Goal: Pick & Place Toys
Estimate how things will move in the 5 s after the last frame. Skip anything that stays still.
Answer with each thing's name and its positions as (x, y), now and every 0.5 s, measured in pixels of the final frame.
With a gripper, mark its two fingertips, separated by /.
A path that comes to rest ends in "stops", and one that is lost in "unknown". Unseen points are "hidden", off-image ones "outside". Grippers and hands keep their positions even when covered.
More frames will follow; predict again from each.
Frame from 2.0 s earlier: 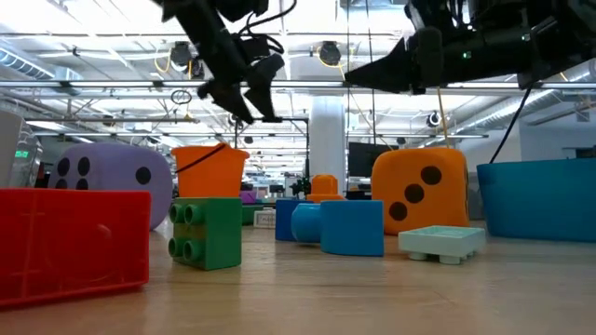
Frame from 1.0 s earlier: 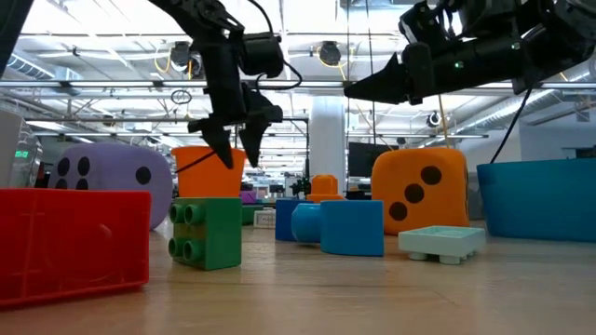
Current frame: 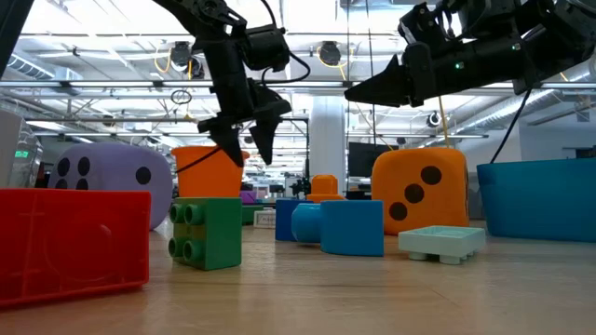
white square filter: hidden hidden hidden hidden hidden hidden (244, 173) (219, 94) (248, 59) (276, 47) (290, 46)
robot's left gripper: (244, 167)/(271, 164) (234, 202)/(265, 206) (232, 212)/(264, 216) (234, 217)/(265, 221) (238, 217)/(266, 220) (243, 216)/(267, 220) (254, 178)/(272, 173) (226, 108)/(238, 89) (262, 78)/(268, 37) (293, 79)/(296, 23) (311, 71)/(312, 10)
robot's right gripper: (346, 95)/(349, 97) (347, 99)/(349, 101) (347, 99)/(349, 101) (347, 100)/(349, 102) (347, 100)/(349, 102) (347, 100)/(350, 102) (347, 102)/(350, 104) (348, 88)/(346, 93) (351, 74)/(343, 67) (342, 38)/(334, 31) (338, 14)/(329, 10)

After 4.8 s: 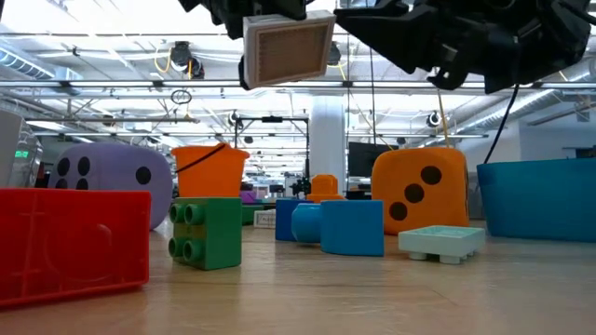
white square filter: (288, 49) (294, 41) (301, 37) (303, 37) (301, 36) (298, 36) (310, 43) (369, 65) (447, 104) (477, 130) (495, 151)
robot's left gripper: (301, 78)/(303, 19) (316, 65)/(314, 4) (318, 59)/outside (323, 62)/outside (322, 62)/outside (322, 62)/outside (298, 25)/outside (248, 79)/(258, 59) (247, 131)/(259, 126) (244, 160)/(255, 163) (245, 160)/(254, 163)
robot's right gripper: (344, 25)/(334, 19) (328, 24)/(320, 19) (336, 21)/(324, 19) (330, 25)/(316, 24) (332, 20)/(325, 19) (330, 22)/(323, 21) (335, 26)/(330, 25) (386, 47)/(385, 46) (459, 89)/(457, 89) (514, 105)/(512, 107) (523, 137)/(521, 138)

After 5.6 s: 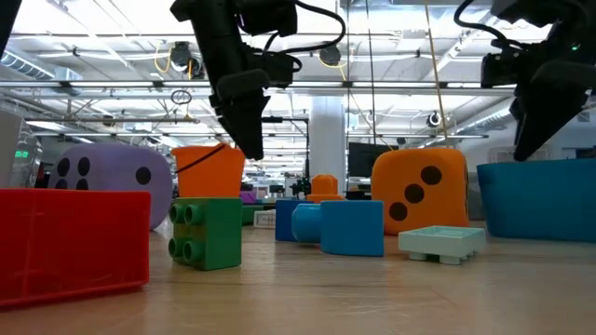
robot's left gripper: (255, 159)/(263, 160) (257, 158)/(263, 160) (269, 154)/(274, 156) (264, 154)/(270, 154) (328, 117)/(343, 108) (344, 101)/(364, 91) (347, 95)/(370, 80) (303, 77)/(311, 59) (235, 151)/(231, 151) (221, 190)/(212, 190) (205, 204)/(194, 205)
robot's right gripper: (521, 155)/(519, 156) (532, 156)/(526, 157) (484, 125)/(481, 128) (382, 16)/(381, 28) (379, 62)/(377, 71) (380, 55)/(376, 64) (380, 53)/(377, 59) (381, 51)/(377, 56) (381, 50)/(377, 57) (380, 59)/(376, 64) (380, 59)/(376, 64)

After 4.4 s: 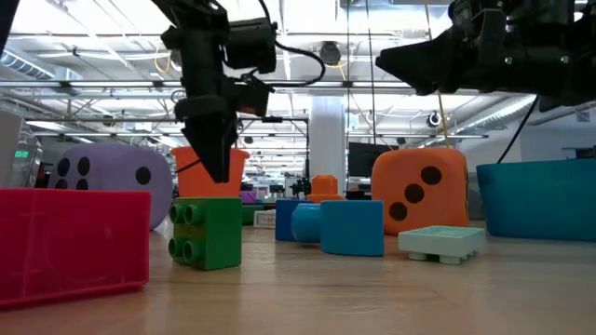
light green block: hidden hidden hidden hidden hidden (215, 175) (251, 153) (300, 193) (363, 204) hidden hidden
robot's left gripper: (227, 184)/(220, 184) (208, 201)/(197, 202) (202, 216)/(189, 216) (199, 220)/(187, 220) (190, 216)/(183, 216) (200, 183)/(194, 181) (237, 150)/(231, 149) (293, 105)/(291, 110) (281, 112)/(280, 115) (232, 175)/(230, 177) (230, 184)/(235, 184)
robot's right gripper: (380, 57)/(376, 63) (380, 59)/(376, 64) (380, 60)/(376, 65) (380, 60)/(376, 65) (380, 60)/(376, 65) (380, 57)/(376, 62) (374, 70)/(372, 78) (367, 73)/(361, 95) (361, 81)/(355, 104) stops

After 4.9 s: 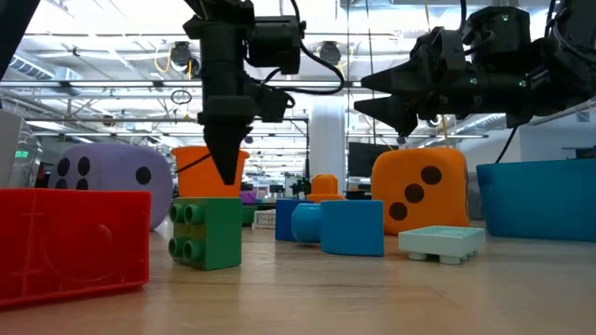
dark green flat toy piece: (231, 216) (231, 216) (231, 216) (231, 216) (231, 216) (228, 191) (270, 110) (300, 82) (316, 82) (327, 76) (326, 77)
robot's left gripper: (226, 184)/(229, 185) (237, 182)/(247, 181) (228, 197)/(243, 199) (219, 211)/(234, 213) (214, 229)/(226, 233) (216, 197)/(220, 196) (276, 99)/(279, 87) (303, 98)/(305, 86) (323, 94)/(327, 82) (332, 86)/(336, 74) (332, 86)/(336, 75)
robot's right gripper: (361, 84)/(356, 105) (361, 86)/(356, 107) (361, 86)/(356, 106) (361, 86)/(356, 106) (361, 87)/(356, 107) (361, 87)/(356, 106) (372, 43)/(354, 56) (346, 34)/(338, 55) (344, 43)/(337, 64) (337, 60)/(332, 81) (334, 62)/(331, 75)

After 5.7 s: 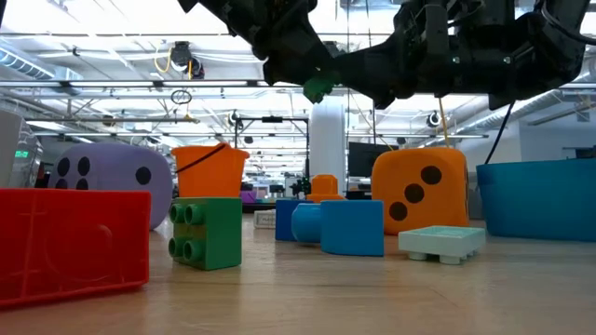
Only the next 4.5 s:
dark green flat toy piece: (325, 79) (352, 91) (378, 103) hidden hidden hidden hidden hidden hidden hidden
robot's left gripper: (331, 85)/(336, 67) (260, 86)/(259, 67) (280, 110)/(279, 93) (294, 97)/(293, 76) (294, 98)/(293, 77) (294, 98)/(294, 76) (294, 98)/(293, 77) (277, 89)/(272, 69) (245, 61)/(234, 37) (245, 65)/(236, 42)
robot's right gripper: (334, 66)/(331, 75) (351, 47)/(351, 54) (382, 85)/(386, 87) (390, 135)/(394, 136) (395, 171)/(399, 171) (394, 172)/(398, 172) (393, 157)/(399, 156) (374, 91)/(374, 100) (357, 82)/(351, 89) (323, 118)/(319, 123)

